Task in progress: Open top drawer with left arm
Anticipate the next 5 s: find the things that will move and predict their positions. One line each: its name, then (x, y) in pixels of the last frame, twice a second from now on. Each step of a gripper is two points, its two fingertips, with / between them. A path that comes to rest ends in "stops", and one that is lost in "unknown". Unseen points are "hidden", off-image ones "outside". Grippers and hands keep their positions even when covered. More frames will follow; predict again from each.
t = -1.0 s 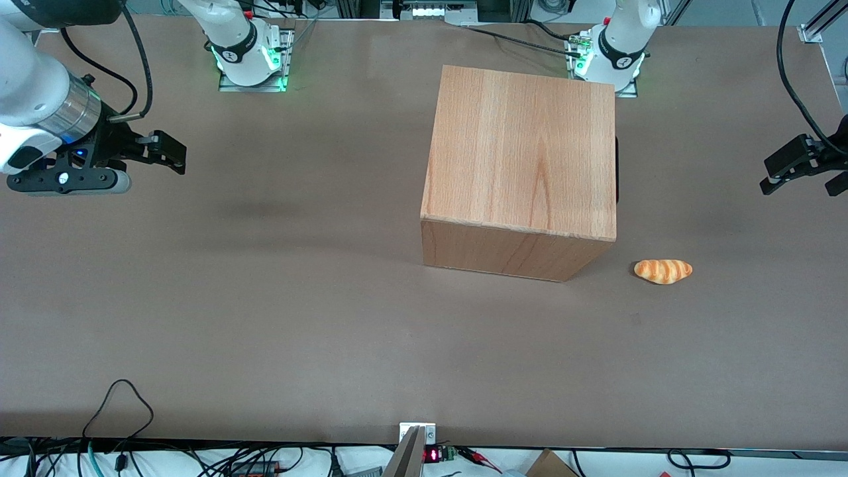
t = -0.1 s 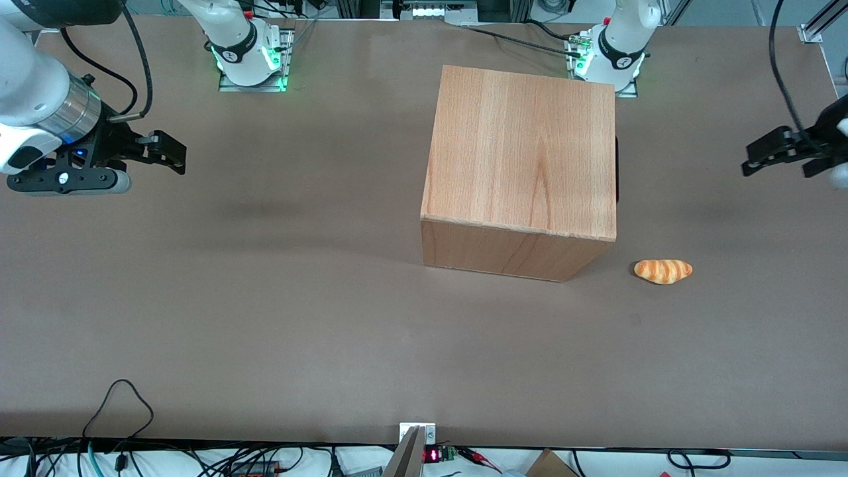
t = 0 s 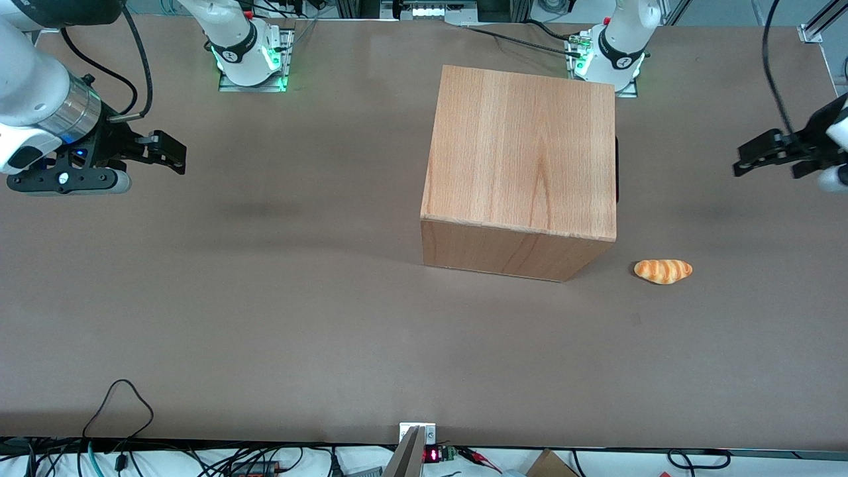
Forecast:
wooden top drawer with black handle: (537, 176) (537, 176) (537, 176) (537, 176) (537, 176) (537, 176) (537, 176) (539, 176) (549, 178) (562, 178) (577, 179)
right gripper: (734, 171)/(739, 151) (681, 174)/(687, 159) (642, 180)/(649, 167) (626, 180)/(632, 167) (617, 179)/(624, 166) (612, 179)/(617, 166) (611, 179)/(616, 167) (614, 179)/(617, 169) (623, 183)/(627, 174) (637, 186)/(641, 177) (652, 188)/(656, 179)

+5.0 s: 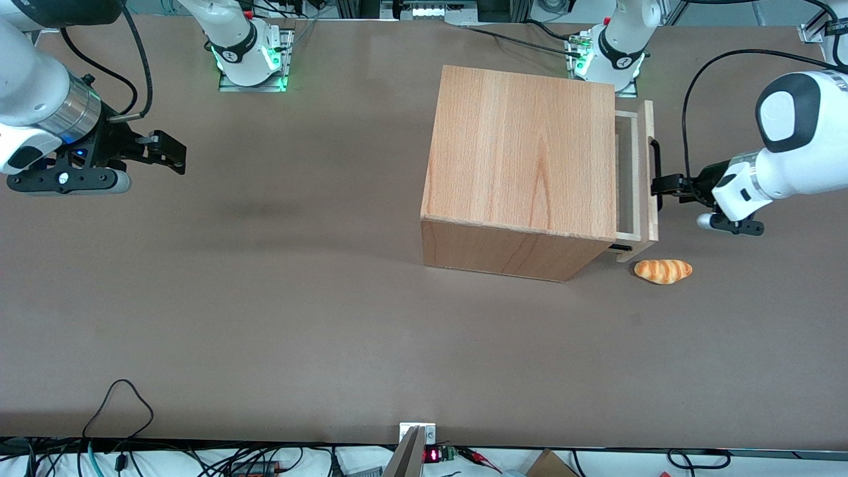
wooden top drawer with black handle: (576, 179) (596, 180) (612, 182) (624, 182) (631, 183) (635, 183) stops
right gripper: (652, 188)/(656, 179) (672, 191)/(676, 182) (690, 192)/(694, 183) (703, 193)/(707, 184) (718, 193)/(724, 182) (735, 191)/(746, 178) (753, 190)/(768, 174) (777, 186)/(793, 166) (776, 177)/(789, 152) (759, 166)/(768, 139) (748, 161)/(752, 134)

